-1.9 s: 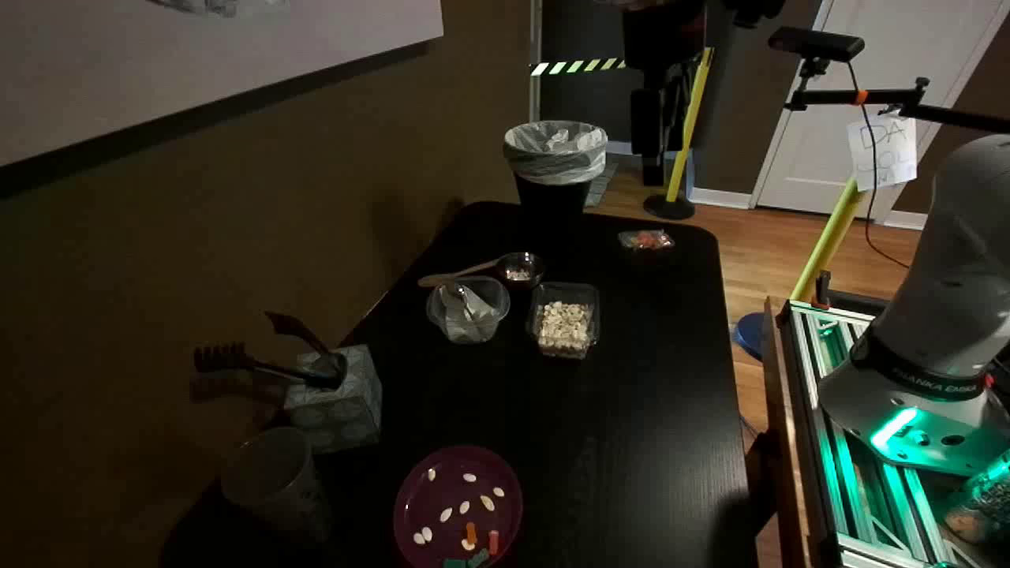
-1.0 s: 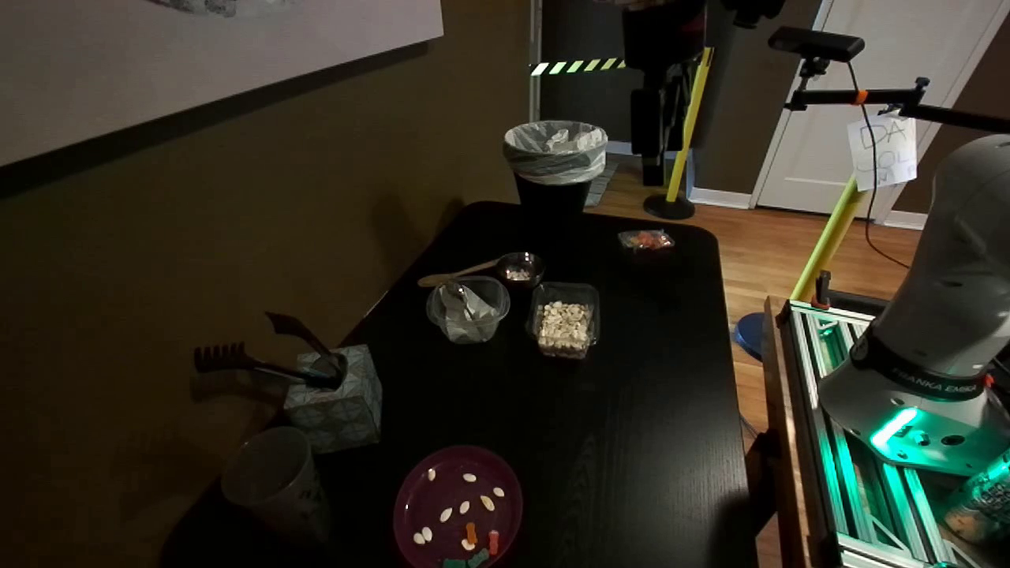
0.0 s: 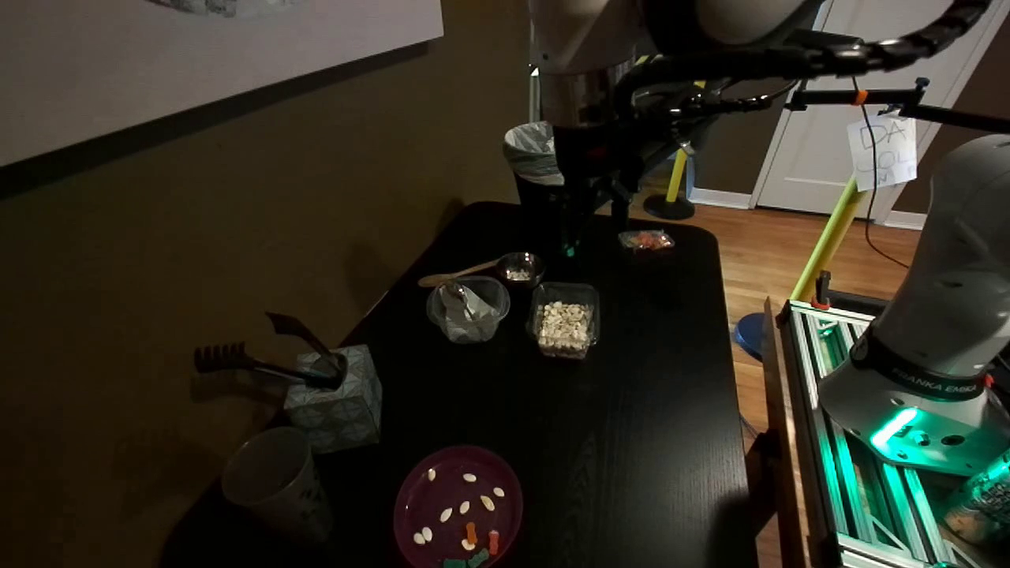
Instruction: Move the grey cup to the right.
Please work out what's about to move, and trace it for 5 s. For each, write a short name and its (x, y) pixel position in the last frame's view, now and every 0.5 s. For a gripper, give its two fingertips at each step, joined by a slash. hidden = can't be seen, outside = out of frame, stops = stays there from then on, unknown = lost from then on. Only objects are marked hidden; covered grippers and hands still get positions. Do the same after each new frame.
gripper: (617, 227)/(576, 263) (610, 232)/(561, 261) (560, 278)/(491, 289) (538, 312)/(464, 321) (481, 328)/(404, 323) (415, 382)/(337, 384) (399, 394)/(322, 401) (377, 423)/(296, 429) (335, 451)/(276, 455) (323, 460)/(282, 462) (301, 467)/(288, 468)

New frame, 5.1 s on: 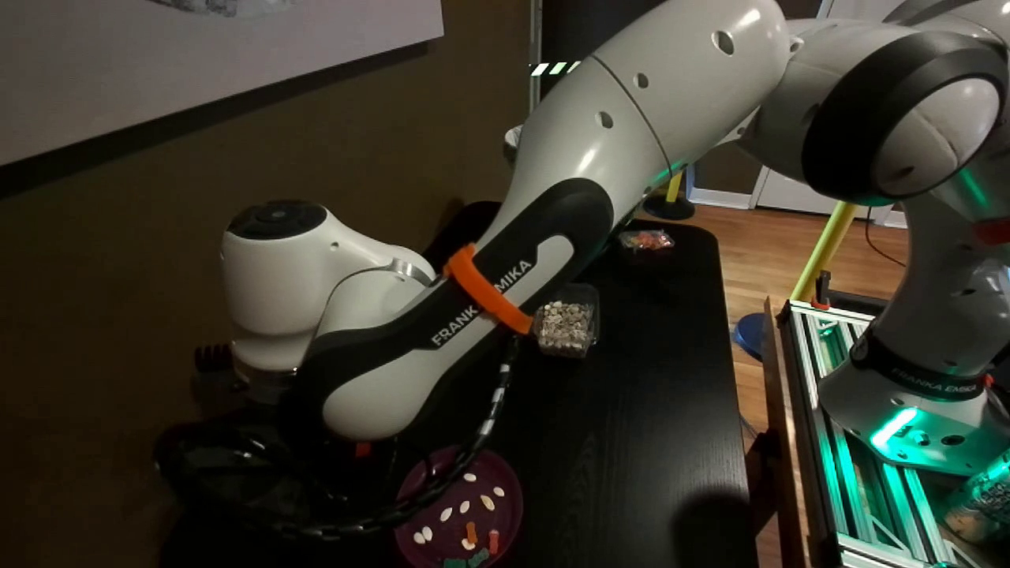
grey cup: (278, 486) (278, 486) (298, 471) (323, 451) (368, 417) (397, 368) (411, 348) (422, 335) (417, 326) (402, 319) (388, 311)
gripper: (299, 468)/(291, 468) (299, 463)/(295, 463) (322, 437)/(318, 437) (351, 413)/(346, 413) (396, 380)/(392, 380) (429, 342)/(425, 341) (438, 324)/(435, 323) (441, 321)/(438, 320) (425, 303)/(422, 302) (397, 293)/(395, 292) (396, 295)/(394, 293)

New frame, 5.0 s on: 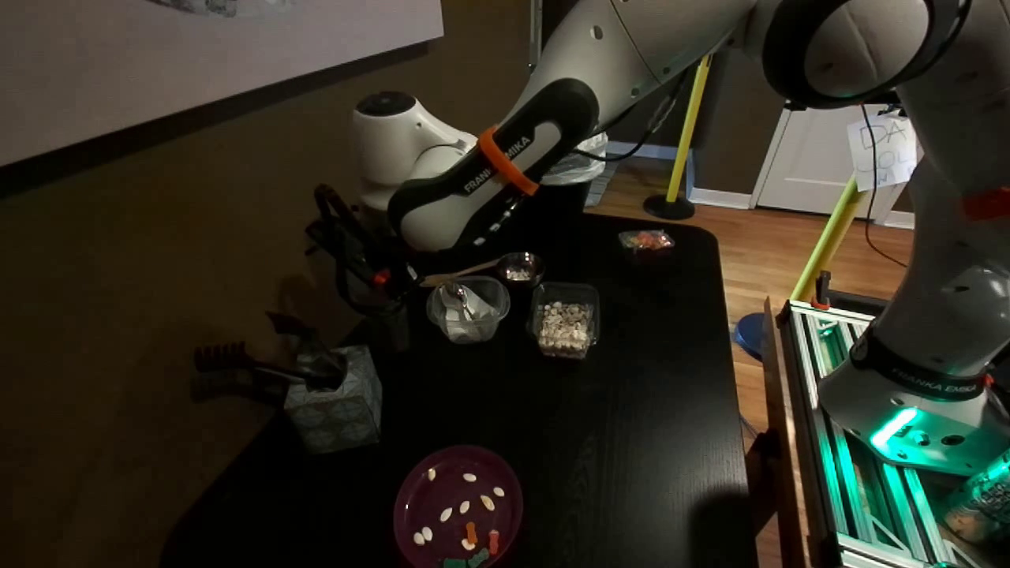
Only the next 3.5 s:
gripper: (396, 295)/(394, 293) (404, 295)/(402, 294) (396, 292)/(394, 290) (403, 289)/(402, 288) (401, 294)/(399, 292) (402, 296)/(389, 284) (410, 290)/(383, 265) (430, 248)/(388, 231)

